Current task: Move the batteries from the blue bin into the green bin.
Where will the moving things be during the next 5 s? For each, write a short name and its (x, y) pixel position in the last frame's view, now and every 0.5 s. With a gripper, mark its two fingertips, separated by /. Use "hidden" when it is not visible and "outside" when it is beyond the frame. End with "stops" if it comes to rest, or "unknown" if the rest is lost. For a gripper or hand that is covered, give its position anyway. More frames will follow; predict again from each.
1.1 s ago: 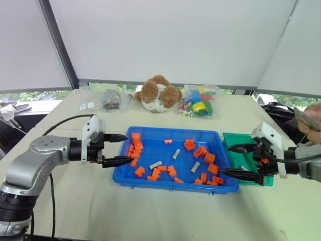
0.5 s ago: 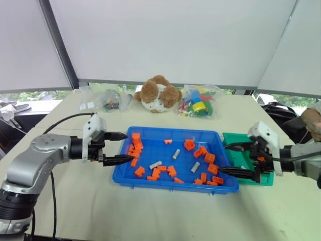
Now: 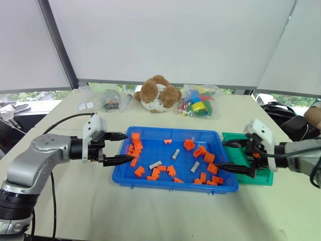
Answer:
grey battery: (155, 165) (155, 165) (154, 164) (151, 158) (185, 148) (219, 138) (245, 148) (248, 162) (250, 162) hidden hidden
orange toy brick: (156, 173) (156, 173) (157, 174) (166, 177) stops
left gripper: (128, 137)/(134, 157) (126, 136)/(134, 156) (126, 137)/(133, 157) (125, 137)/(133, 157) (127, 137)/(135, 157) (128, 137)/(136, 157) (133, 135)/(140, 156) (134, 136)/(140, 157) (136, 139)/(140, 161) (137, 142)/(141, 165) (138, 144)/(142, 167)
right gripper: (222, 144)/(215, 165) (172, 138)/(166, 157) (153, 150)/(149, 169) (156, 153)/(152, 166) (187, 145)/(183, 153) (218, 136)/(214, 141) (250, 138)/(241, 145) (234, 140)/(221, 152) (192, 139)/(181, 153) (180, 147)/(171, 159) (177, 148)/(169, 159)

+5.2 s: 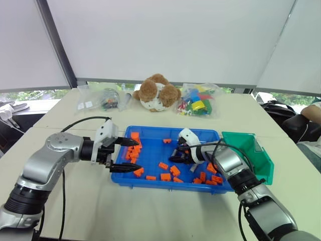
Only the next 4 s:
grey battery: (175, 153) (201, 159) (233, 167) (246, 170) hidden hidden (246, 170) stops
grey battery: (195, 167) (195, 167) (195, 167) (195, 167) (195, 167) (195, 167) (213, 143) (232, 138) (242, 158)
left gripper: (139, 144)/(142, 167) (145, 145)/(146, 168) (151, 144)/(150, 168) (154, 143)/(153, 167) (153, 143)/(153, 167) (152, 144)/(152, 168) (152, 145)/(153, 169) (153, 144)/(154, 168) (153, 144)/(154, 166)
right gripper: (176, 148)/(168, 159) (207, 144)/(195, 154) (244, 140)/(227, 150) (229, 144)/(215, 156) (204, 155)/(192, 169) (198, 162)/(189, 173) (218, 138)/(207, 148) (241, 127)/(227, 137) (257, 137)/(240, 148)

